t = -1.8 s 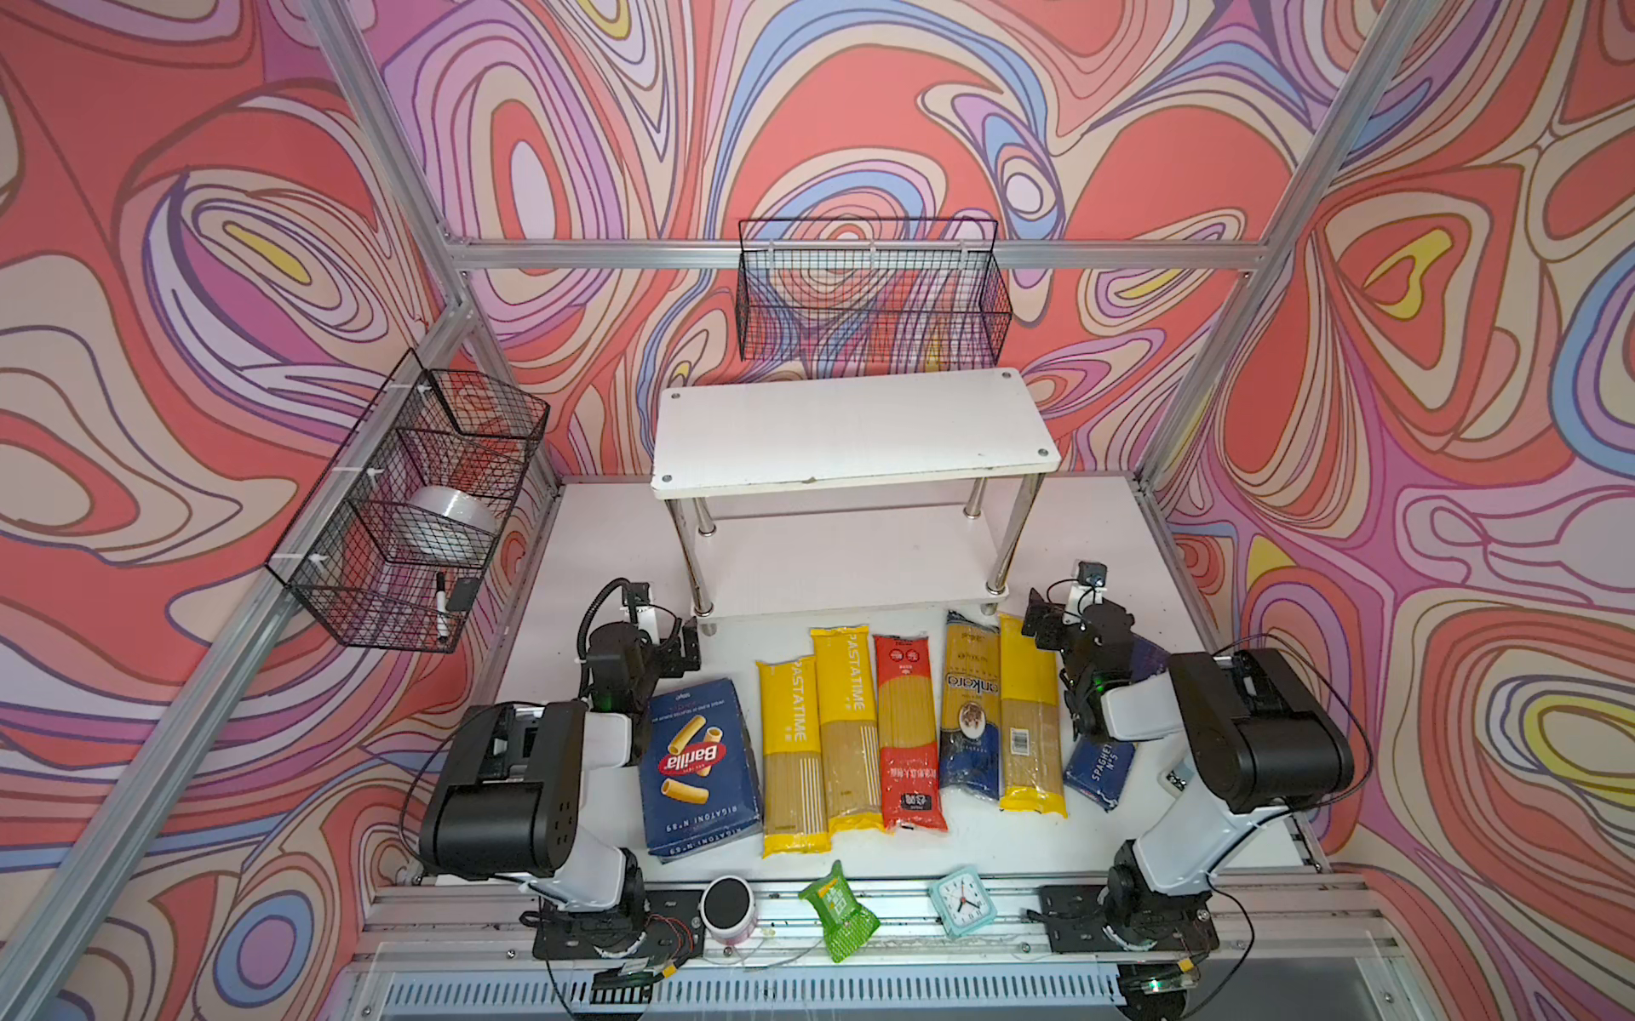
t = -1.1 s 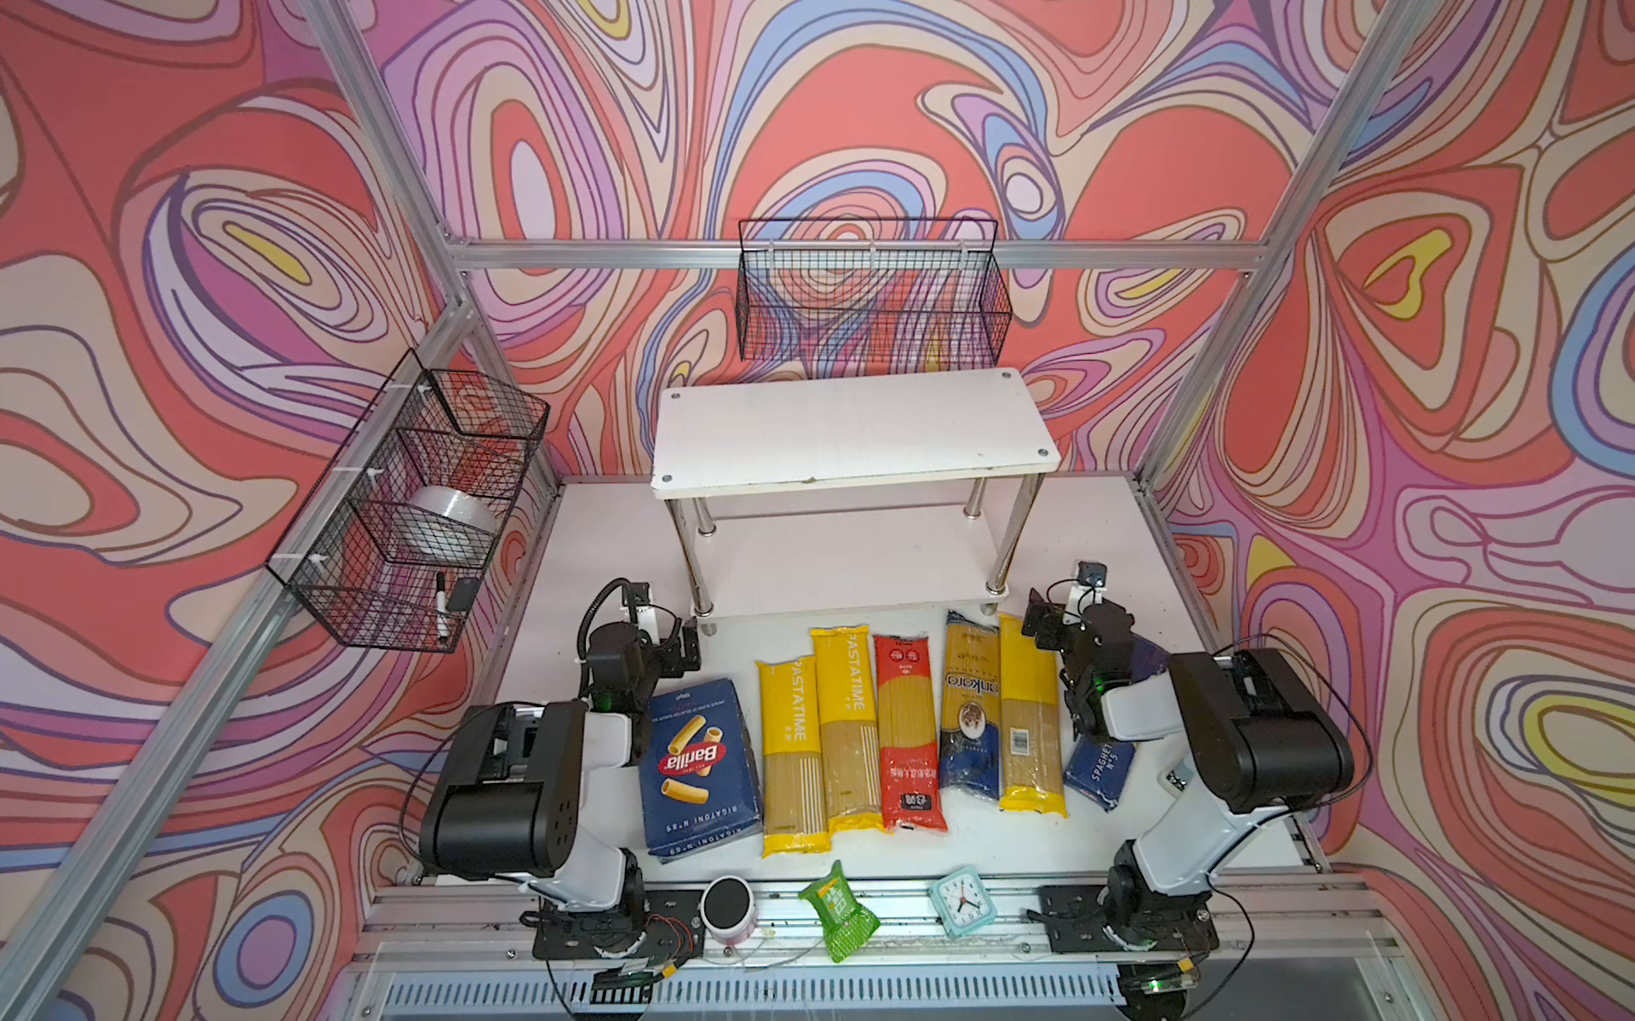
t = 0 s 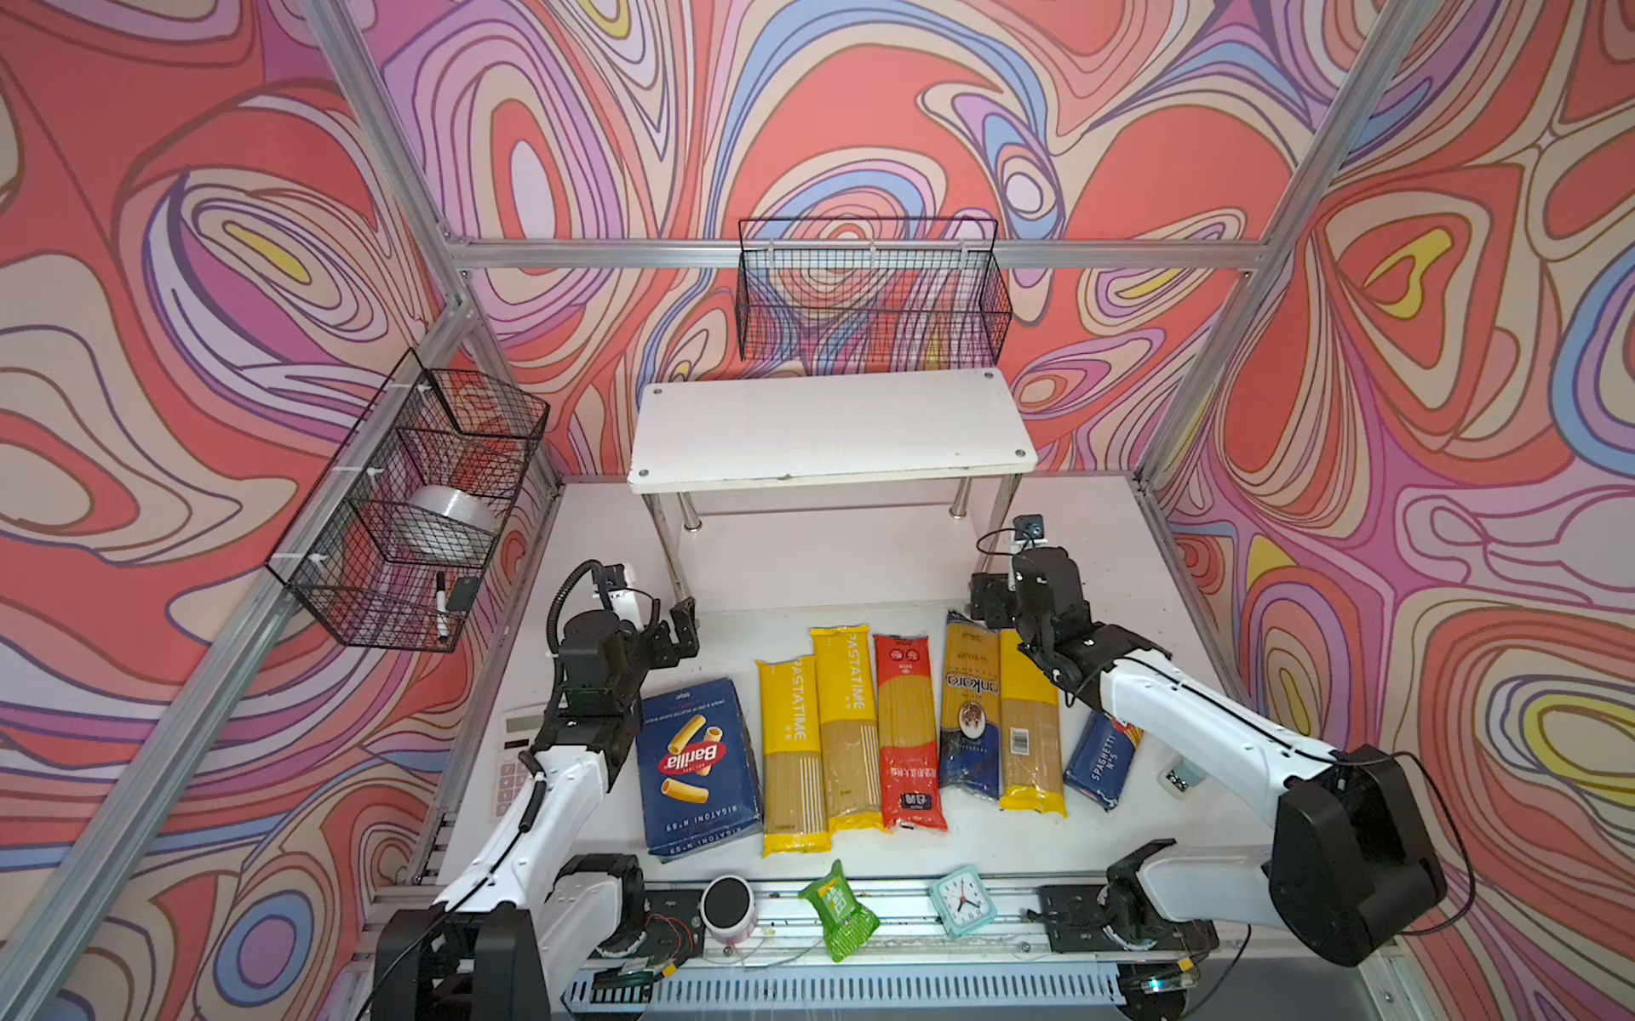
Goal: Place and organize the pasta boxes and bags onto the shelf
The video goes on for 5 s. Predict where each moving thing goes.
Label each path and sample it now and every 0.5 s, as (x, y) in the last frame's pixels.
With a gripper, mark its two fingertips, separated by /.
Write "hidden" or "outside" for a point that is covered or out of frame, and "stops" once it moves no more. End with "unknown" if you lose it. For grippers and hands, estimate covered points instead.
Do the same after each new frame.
robot's left gripper: (626, 609)/(690, 601) (650, 650)/(710, 641) (676, 663)/(737, 665) (665, 656)/(729, 663) stops
robot's right gripper: (978, 577)/(1037, 573) (982, 645)/(1039, 646) (974, 695)/(1028, 700) (961, 706)/(1013, 711) (950, 715)/(1001, 719) (945, 723)/(997, 727) (943, 726)/(994, 729) (943, 718)/(993, 723) (954, 718)/(986, 721) stops

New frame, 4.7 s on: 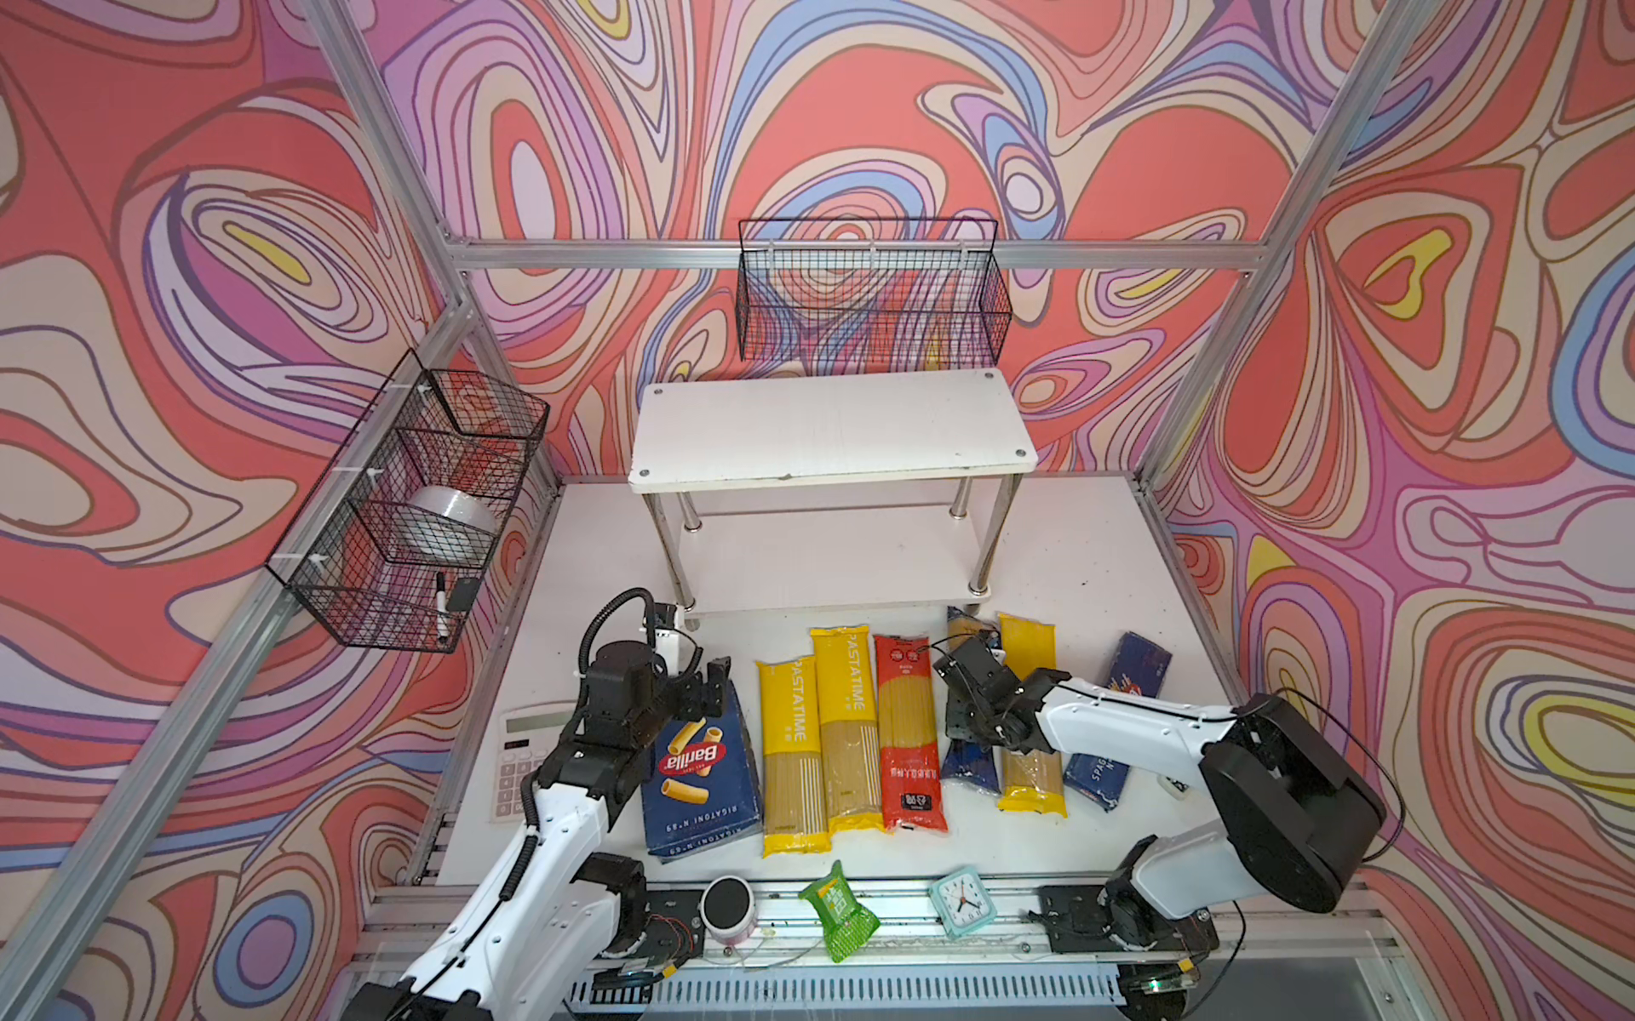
blue and gold spaghetti bag: (971, 702) (976, 707) (984, 710) (994, 697) (1009, 669) (1009, 654) (1020, 623) (1033, 582) (1027, 541) (1023, 480) (1006, 446)
robot's right gripper: (959, 716)/(981, 718) (964, 722)/(983, 724) (973, 725)/(990, 726) (982, 713)/(998, 714) (999, 688)/(1015, 687) (996, 677)/(1012, 674) (1019, 650)/(1035, 647) (1026, 608)/(1043, 605) (1014, 565)/(1031, 560) (1024, 499)/(1041, 497) (997, 460)/(1012, 458)

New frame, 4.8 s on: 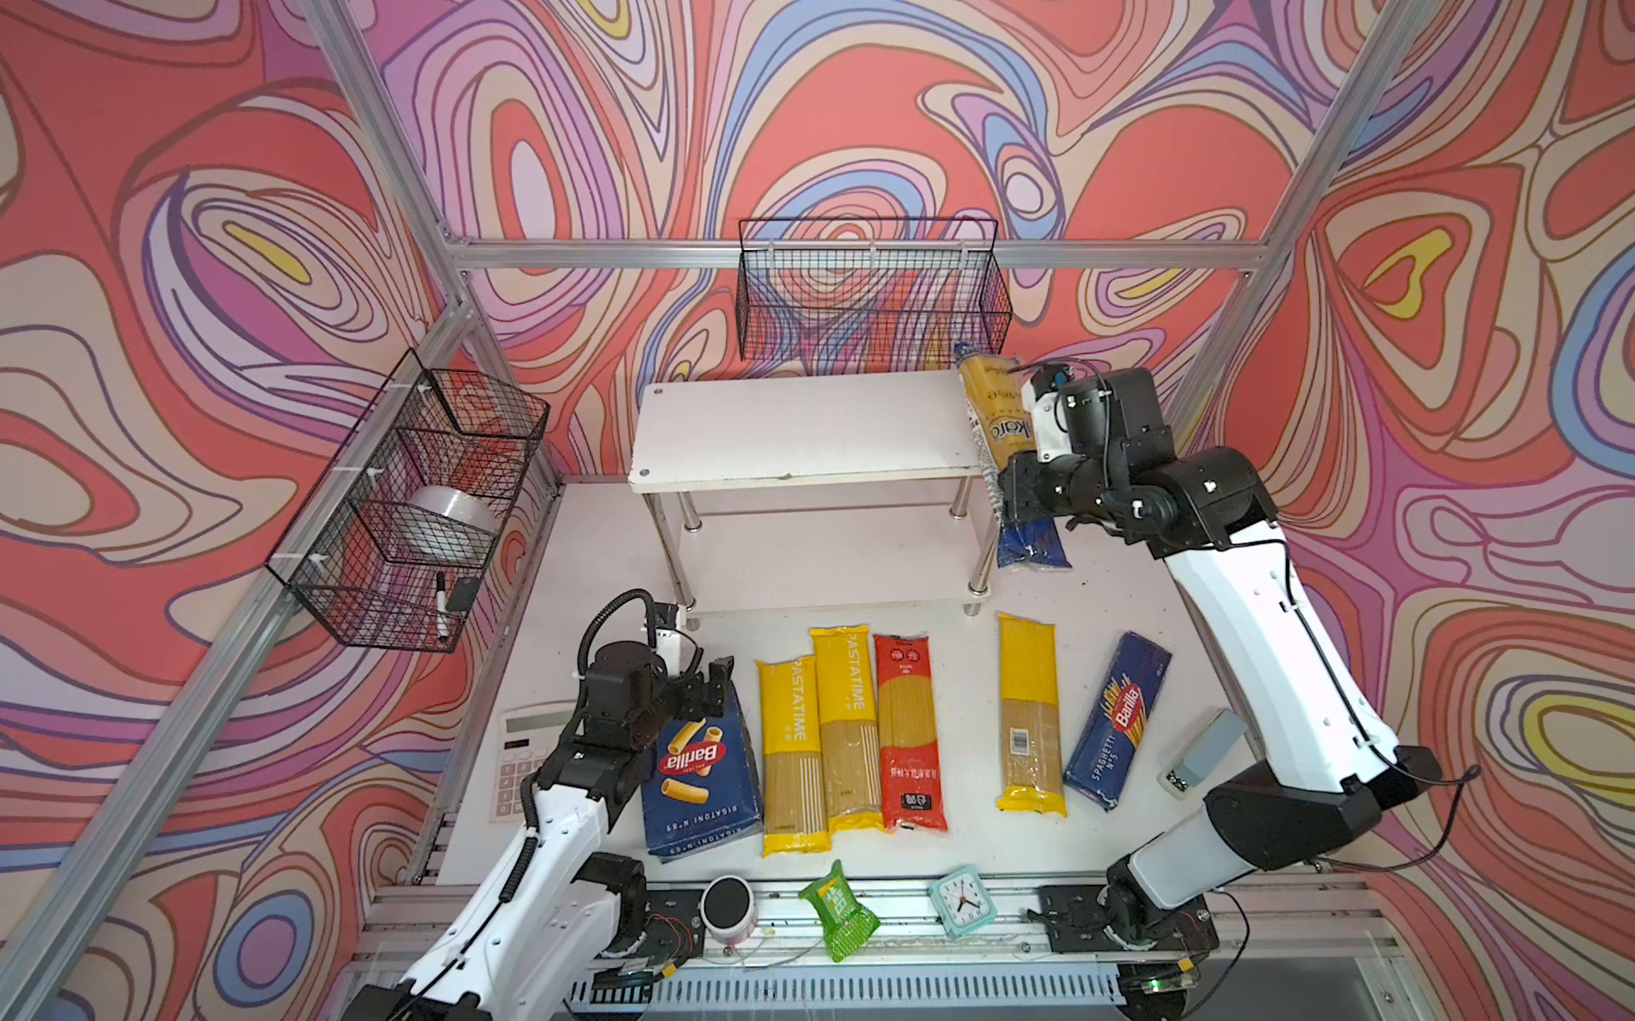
blue and gold spaghetti bag: (1012, 457) (996, 429) (1001, 421) (997, 430) (993, 437) stops
robot's right gripper: (1004, 478)/(1020, 476) (987, 449)/(1002, 447) (994, 444)/(1008, 442) (986, 433)/(1012, 432) (985, 414)/(1017, 412) (1057, 430)/(1087, 427) (1031, 501)/(1054, 498) (1019, 512)/(1036, 510) (1005, 502)/(1021, 501) (992, 490)/(1008, 489) (1007, 528)/(1026, 520)

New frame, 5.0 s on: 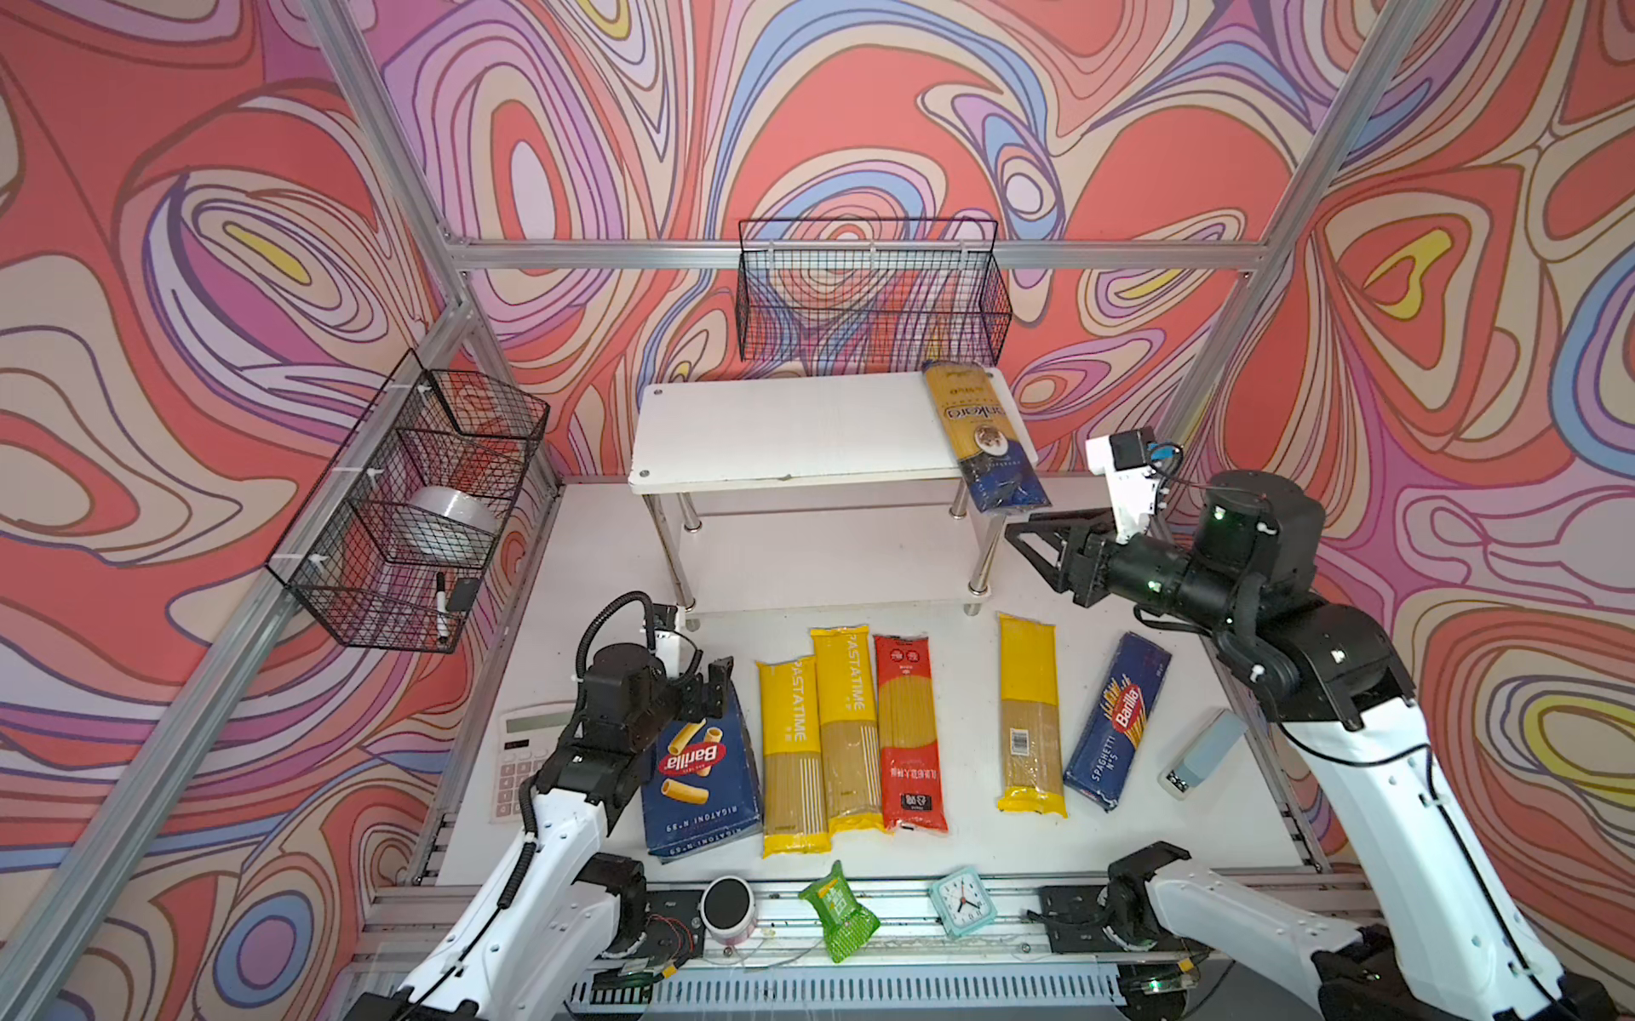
robot's right gripper: (1007, 528)/(1026, 520) (987, 592)/(1002, 580) (947, 646)/(967, 636) (961, 699)/(1006, 694) (990, 688)/(1037, 697) (1003, 695)/(1059, 712) (1002, 696)/(1059, 713) (1002, 709)/(1059, 726) (1002, 707)/(1054, 722) (1003, 703)/(1043, 714) (1001, 701)/(1029, 709)

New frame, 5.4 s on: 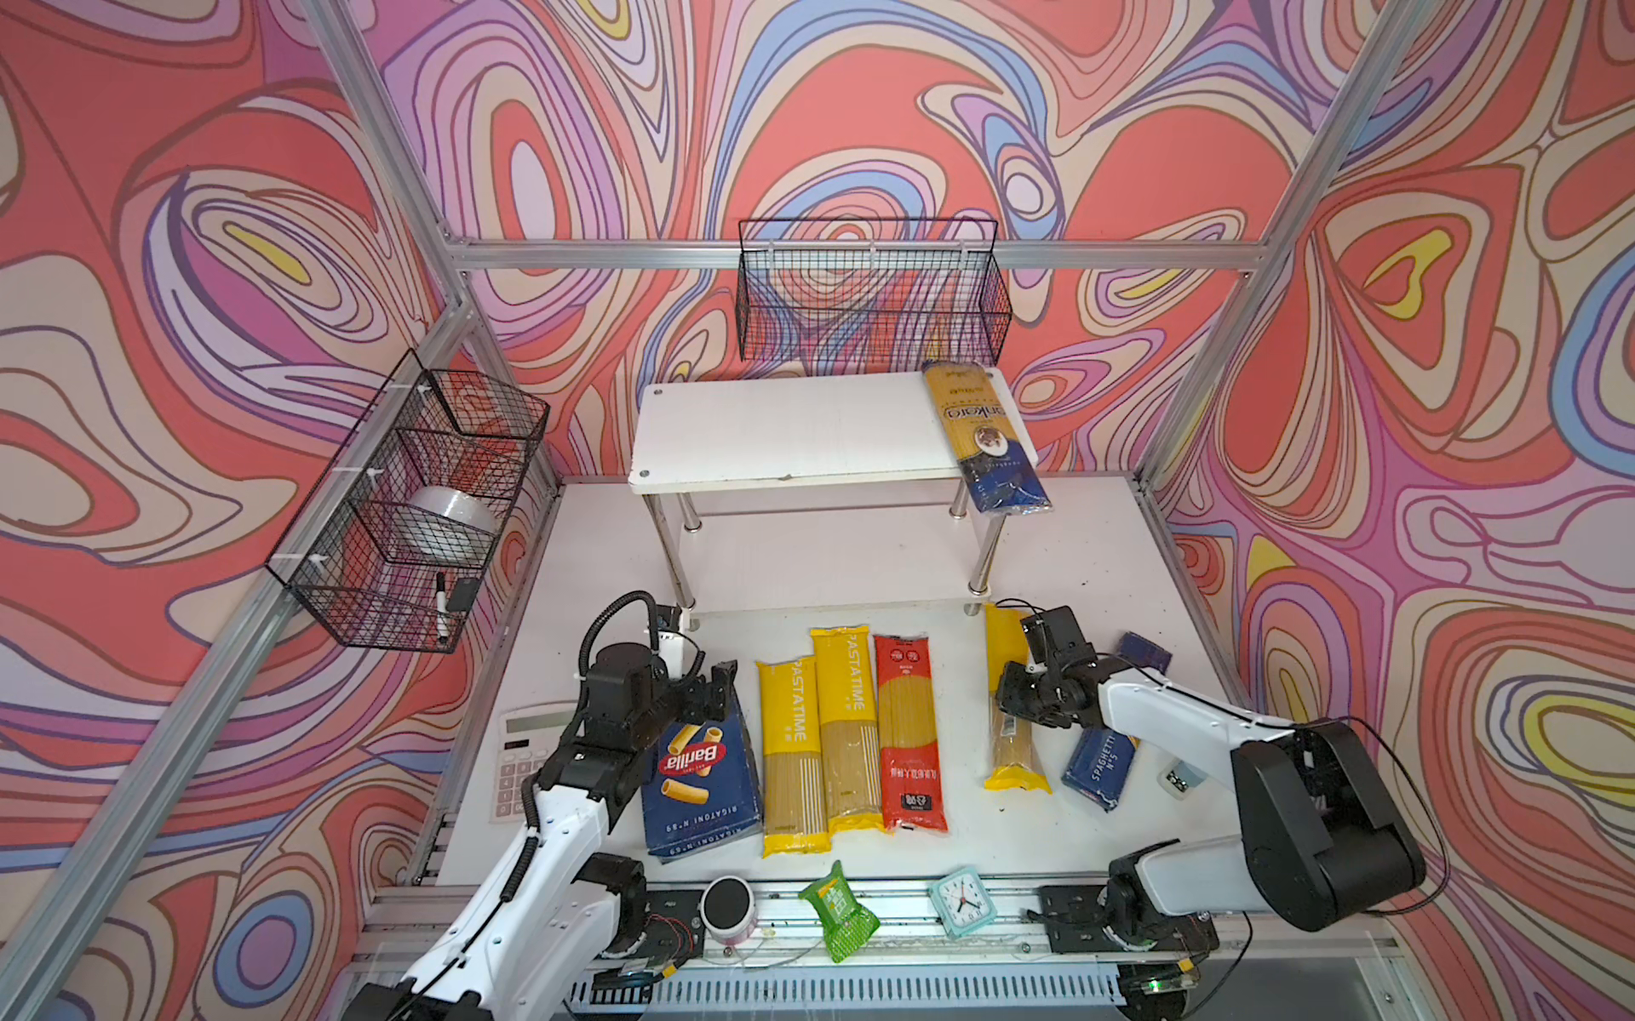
yellow spaghetti bag with barcode: (1012, 697) (1014, 700) (1017, 703) (1011, 700) (996, 681) (950, 665) (940, 647) (927, 621) (918, 582) (913, 535) (903, 488)
robot's right gripper: (999, 698)/(1017, 703) (1002, 698)/(1017, 703) (1005, 700)/(1017, 703) (1007, 699)/(1016, 701) (985, 679)/(993, 680) (942, 668)/(950, 666) (935, 649)/(943, 647) (921, 627)/(929, 624) (912, 579)/(921, 576) (911, 540)/(920, 538) (892, 495)/(902, 493)

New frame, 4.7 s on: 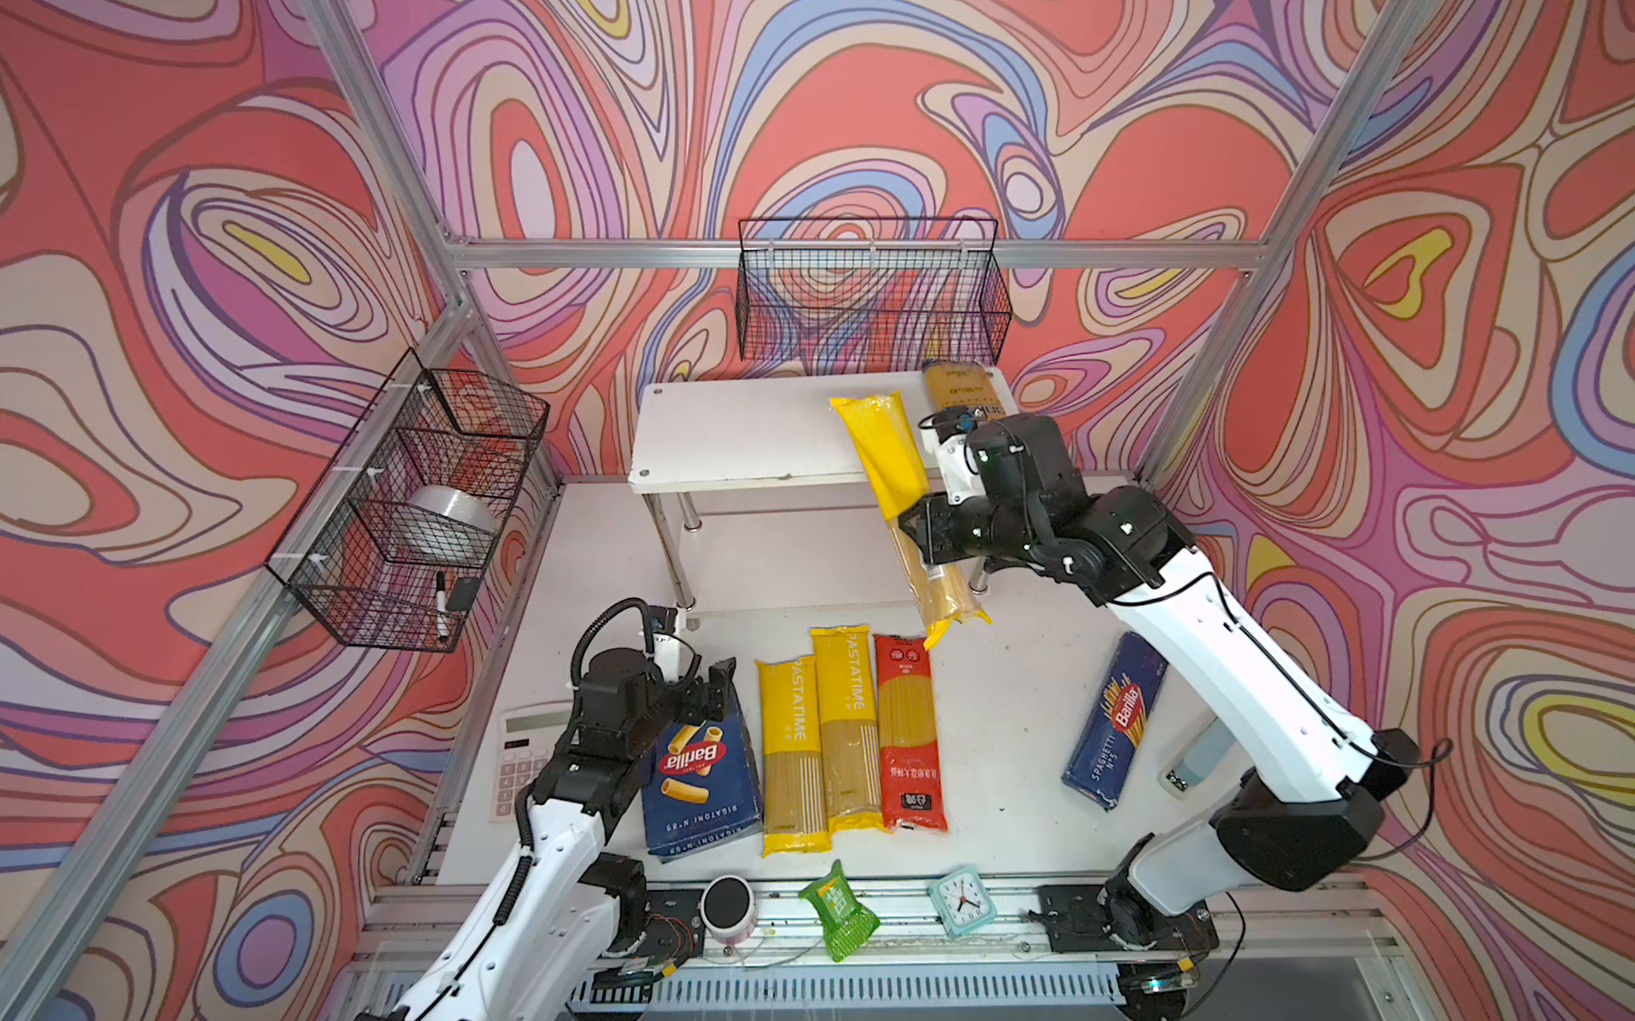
yellow spaghetti bag with barcode: (910, 516) (899, 470) (912, 444) (908, 419) (911, 407) (910, 410) (910, 418) stops
robot's right gripper: (902, 520)/(912, 518) (894, 478)/(904, 475) (910, 447)/(920, 445) (903, 419)/(913, 418) (909, 409)/(918, 408) (901, 408)/(917, 407) (899, 408)/(923, 406) (898, 412)/(923, 411) (901, 415)/(925, 414) (901, 401)/(924, 400) (915, 406)/(923, 405)

